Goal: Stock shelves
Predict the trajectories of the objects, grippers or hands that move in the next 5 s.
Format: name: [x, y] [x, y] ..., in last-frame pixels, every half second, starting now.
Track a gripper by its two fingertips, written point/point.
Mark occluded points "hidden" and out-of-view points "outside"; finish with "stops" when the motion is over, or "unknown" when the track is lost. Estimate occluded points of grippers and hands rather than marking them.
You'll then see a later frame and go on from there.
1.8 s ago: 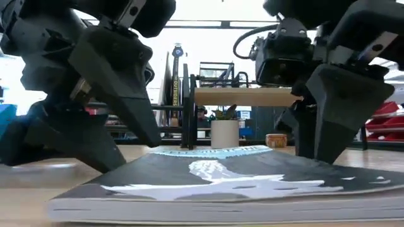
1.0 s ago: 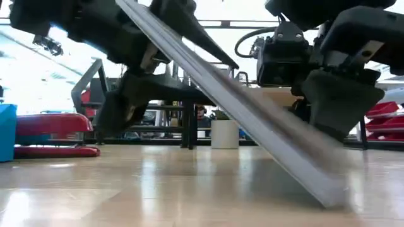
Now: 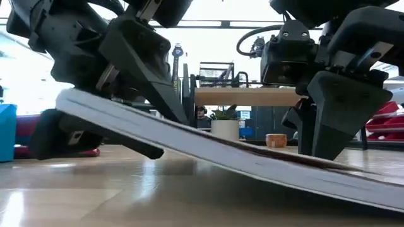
dark paperback book: [224, 151] [198, 112] [167, 3] [150, 12] [140, 66] [151, 92] [149, 95] [154, 95] [161, 95] [168, 94] [170, 94]
left gripper: [187, 126]/[160, 155] [167, 96]/[148, 117] outside outside [136, 62]/[133, 61] [151, 79]/[146, 80] [155, 80]/[147, 81] [155, 83]/[151, 84] [162, 82]/[158, 83] [171, 82]/[166, 82] [175, 81]/[168, 82]
right gripper: [305, 158]/[323, 161] [305, 162]/[322, 166] [304, 167]/[323, 170] [305, 167]/[324, 170] [308, 168]/[328, 172] stops

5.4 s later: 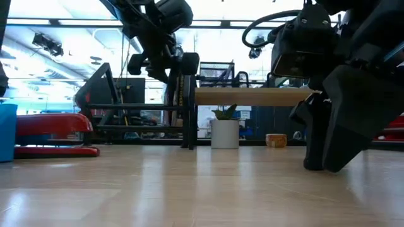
red stapler: [45, 136] [45, 136] [45, 136] [45, 136] [45, 136] [45, 136] [45, 136] [45, 136] [45, 136] [49, 134] [158, 121]
left gripper: [177, 81]/[167, 83] [179, 79]/[168, 79] [182, 72]/[172, 71] [190, 50]/[181, 51] outside outside outside outside outside outside outside
right gripper: [311, 169]/[333, 172] [311, 169]/[333, 172] [311, 169]/[333, 172] [312, 169]/[334, 172] [309, 166]/[330, 166] [248, 111]/[282, 117] [143, 55]/[181, 76] [66, 98]/[85, 107] [47, 126]/[63, 123] [59, 125]/[68, 121] [182, 100]/[189, 93]

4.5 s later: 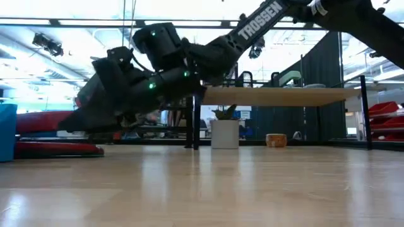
red stapler: [49, 134] [158, 121] [276, 120] [297, 132] [266, 138] [250, 137] stops
blue tape dispenser: [3, 133] [3, 133] [3, 133] [3, 133] [3, 133] [3, 133] [3, 133] [3, 133] [9, 134] [20, 136] [41, 137]
right gripper: [59, 125]/[68, 121] [182, 100]/[189, 93] [288, 102]/[296, 96] [294, 123]/[303, 121] [260, 131]/[273, 131] [241, 131]/[262, 131] [242, 121]/[268, 130] [223, 98]/[241, 115] [209, 86]/[223, 105] [211, 85]/[221, 104] [214, 87]/[221, 106]

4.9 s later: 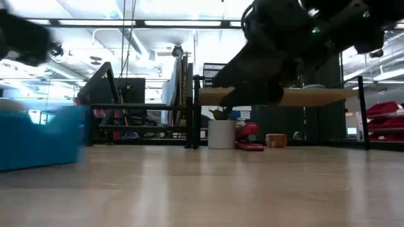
blue tape dispenser: [28, 137] [91, 136] [153, 134] [212, 125] [257, 87] [302, 49] [317, 58] [312, 76] [308, 78] stops
left gripper: outside outside outside [169, 144]/[167, 137] [196, 122]/[186, 120] [223, 100]/[205, 103] [238, 89]/[214, 94] [242, 86]/[217, 92] [243, 84]/[218, 91] [245, 82]/[220, 90] [247, 78]/[222, 87]
right gripper: [213, 84]/[220, 104] [218, 101]/[224, 112] [223, 119]/[227, 120] [234, 124]/[238, 119] [269, 84]/[281, 83] [304, 44]/[324, 47] [310, 55]/[330, 55] [298, 74]/[324, 74] [294, 59]/[321, 68] [311, 62]/[329, 75] [322, 112]/[347, 116]

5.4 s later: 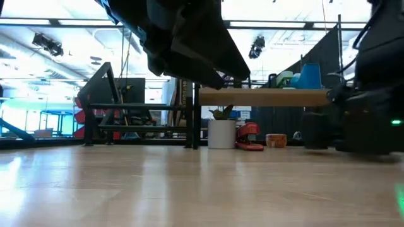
blue tape dispenser: [308, 78] [308, 78] [307, 78] [307, 78] [307, 78] [307, 78] [307, 78] [308, 76] [310, 75] [322, 63] [360, 61]
left gripper: [248, 78]/[222, 87] [250, 75]/[224, 86] [252, 73]/[226, 85] [252, 74]/[226, 85] [252, 73]/[227, 84] [252, 73]/[227, 84] [252, 73]/[227, 84] [252, 73]/[227, 84] [252, 73]/[227, 84] [252, 73]/[227, 84] [255, 70]/[228, 82]
right gripper: [303, 134]/[335, 135] [292, 136]/[322, 137] [290, 136]/[319, 137] [308, 117]/[329, 118] [320, 77]/[330, 76] [311, 59]/[329, 56] [305, 79]/[325, 81] [305, 76]/[322, 76] [304, 73]/[319, 72] [314, 50]/[328, 52] [372, 45]/[383, 42]

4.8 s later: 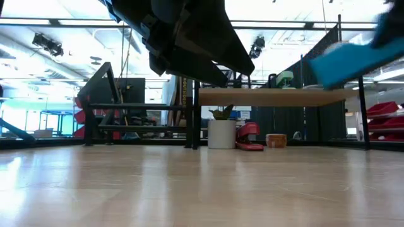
whitish tape roll: [314, 88] [314, 88] [314, 88] [314, 88] [314, 88] [314, 88] [314, 88] [314, 88] [315, 85] [366, 63] hidden
left gripper: [253, 73]/[227, 84] [257, 66]/[230, 79] [259, 64]/[231, 78] [260, 63]/[233, 77] [263, 61]/[235, 75] [264, 60]/[235, 76] [264, 59]/[235, 75] [268, 53]/[239, 73] [270, 52]/[239, 72] [271, 49]/[241, 70] [272, 48]/[242, 69]
right gripper: [372, 45]/[383, 42] outside outside outside [343, 30]/[350, 30] [296, 41]/[303, 48] [307, 86]/[313, 88] [312, 88]/[316, 90] [314, 84]/[316, 88] [343, 55]/[353, 58] outside

